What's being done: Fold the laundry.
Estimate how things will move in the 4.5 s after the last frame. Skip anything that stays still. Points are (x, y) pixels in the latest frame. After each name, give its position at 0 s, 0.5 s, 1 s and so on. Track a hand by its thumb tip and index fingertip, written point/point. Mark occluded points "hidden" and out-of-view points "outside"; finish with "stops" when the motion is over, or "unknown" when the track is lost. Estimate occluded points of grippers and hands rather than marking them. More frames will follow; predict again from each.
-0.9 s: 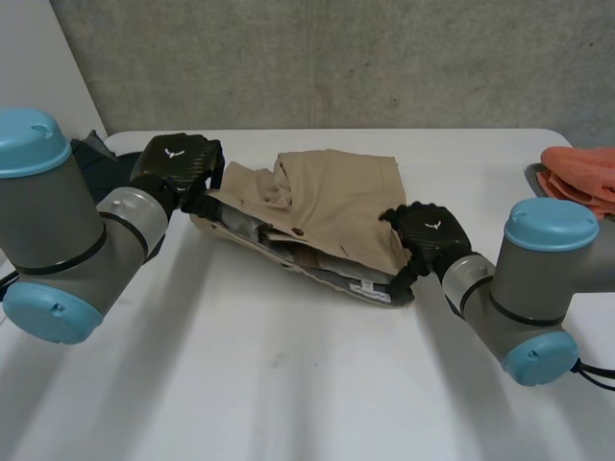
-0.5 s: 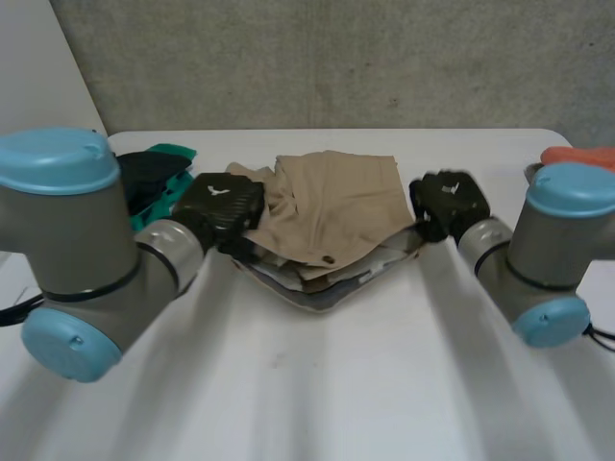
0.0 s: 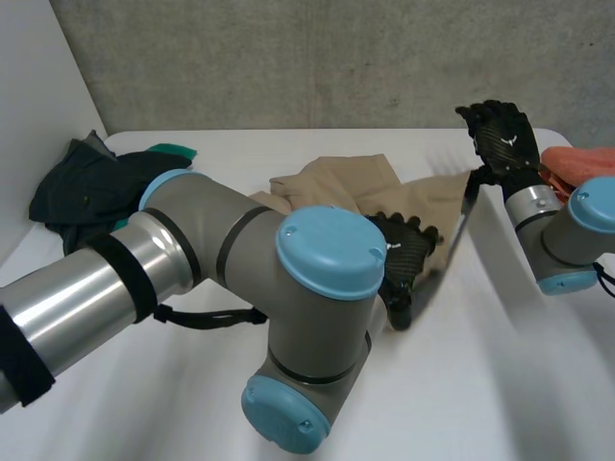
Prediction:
khaki shorts: (349, 244) (346, 251) (348, 247) (362, 241) (307, 121) (277, 110) (299, 221) (303, 242) (307, 263) (310, 284)
left robot hand: (401, 323)/(435, 239) (296, 214)/(325, 117) (229, 232)/(266, 161) (212, 222)/(240, 184) outside outside (171, 277)/(204, 208) (194, 288)/(225, 235) (183, 324)/(212, 291) (160, 354)/(189, 333)
right robot hand: (466, 208)/(458, 110) (486, 247)/(475, 175) (410, 306)/(397, 248) (398, 270)/(382, 222) outside outside (437, 296)/(413, 230) (419, 305)/(400, 252) (431, 341)/(403, 303) (454, 372)/(413, 343)

